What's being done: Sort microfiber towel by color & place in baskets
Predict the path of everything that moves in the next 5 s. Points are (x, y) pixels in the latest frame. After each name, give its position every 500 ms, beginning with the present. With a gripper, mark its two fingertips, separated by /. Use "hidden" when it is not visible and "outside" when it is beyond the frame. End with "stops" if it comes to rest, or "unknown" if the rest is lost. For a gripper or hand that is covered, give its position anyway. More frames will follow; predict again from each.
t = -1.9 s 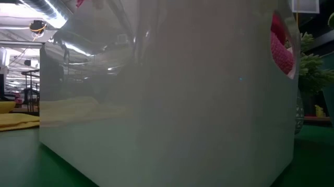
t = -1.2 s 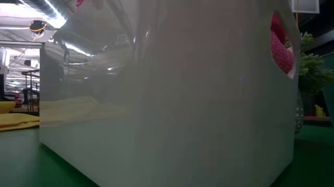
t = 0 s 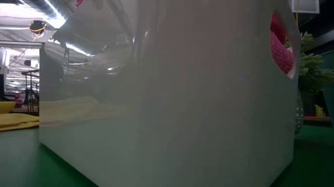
yellow microfiber towel: (19, 122) (19, 122) (19, 122) (19, 122) (19, 122) (19, 122) (19, 122) (19, 122) (19, 121) (18, 114) (18, 102)

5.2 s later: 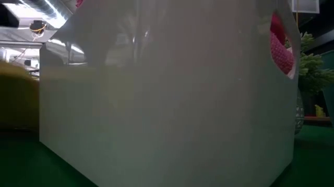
yellow microfiber towel: (18, 98) (21, 75) (24, 52) (25, 43) (27, 43) (30, 45) (31, 46) (32, 47) hidden hidden hidden

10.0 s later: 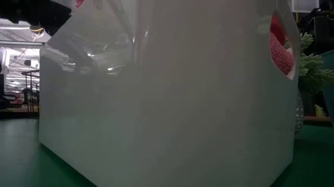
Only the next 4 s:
left gripper: (86, 34)/(76, 47) (86, 39)/(76, 51) (81, 46)/(70, 56) stops

